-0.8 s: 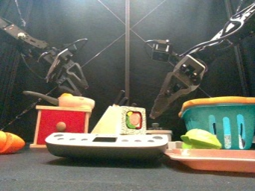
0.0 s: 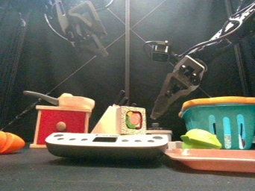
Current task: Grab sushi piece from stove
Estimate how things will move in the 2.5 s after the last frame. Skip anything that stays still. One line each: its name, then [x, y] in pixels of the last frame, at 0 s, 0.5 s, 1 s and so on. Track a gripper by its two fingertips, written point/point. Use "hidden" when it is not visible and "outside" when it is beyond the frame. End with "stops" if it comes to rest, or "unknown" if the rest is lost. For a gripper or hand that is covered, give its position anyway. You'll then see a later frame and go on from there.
left gripper: [107, 56]/[98, 55] [102, 84]/[97, 84] [119, 102]/[110, 104] [127, 109]/[113, 110] [132, 117]/[116, 117] [129, 126]/[118, 125]
right gripper: [155, 119]/[151, 118] [160, 124]/[157, 122] stops

